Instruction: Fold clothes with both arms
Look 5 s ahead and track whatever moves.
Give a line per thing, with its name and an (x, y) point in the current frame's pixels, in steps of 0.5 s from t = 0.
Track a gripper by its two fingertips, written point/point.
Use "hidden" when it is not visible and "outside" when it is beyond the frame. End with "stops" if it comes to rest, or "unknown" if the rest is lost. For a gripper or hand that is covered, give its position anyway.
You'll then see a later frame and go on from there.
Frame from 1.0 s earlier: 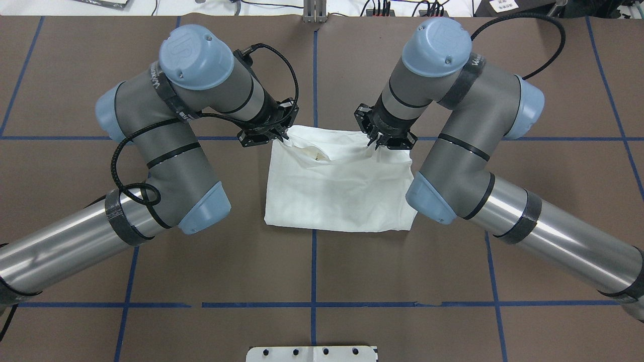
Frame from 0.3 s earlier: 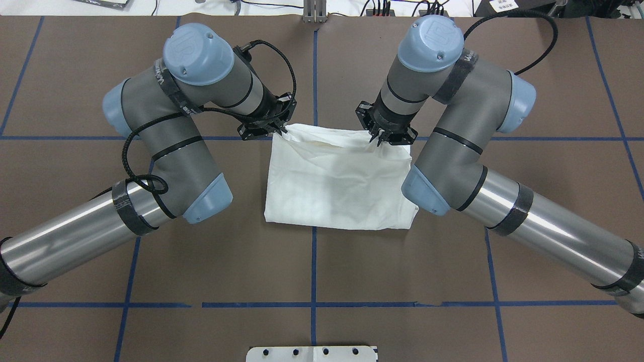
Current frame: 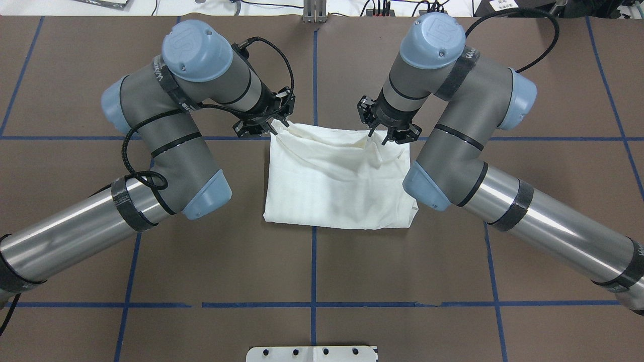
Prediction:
robot's left gripper: (278, 128)/(283, 125) (247, 118)/(277, 95) (220, 115)/(254, 96) (201, 118)/(236, 100) (192, 122)/(228, 105) (185, 126)/(221, 110) (184, 127)/(220, 111) (185, 127)/(220, 111) (181, 122)/(217, 107) (103, 78)/(143, 72) outside/(13, 51)
robot's right gripper: (373, 135)/(383, 141) (363, 115)/(395, 136) (342, 138)/(380, 151) (331, 167)/(369, 171) (329, 168)/(367, 170) (335, 159)/(372, 160) (334, 145)/(369, 147) (346, 131)/(381, 131) (372, 100)/(407, 100) (469, 59)/(505, 55) (602, 54)/(639, 42)

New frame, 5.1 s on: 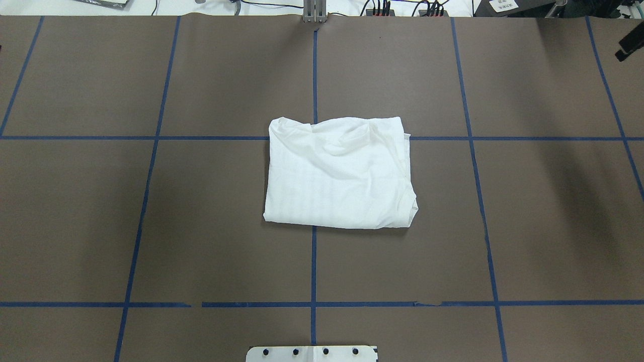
robot's right gripper: (621, 59)/outside outside outside outside outside outside outside outside outside stops

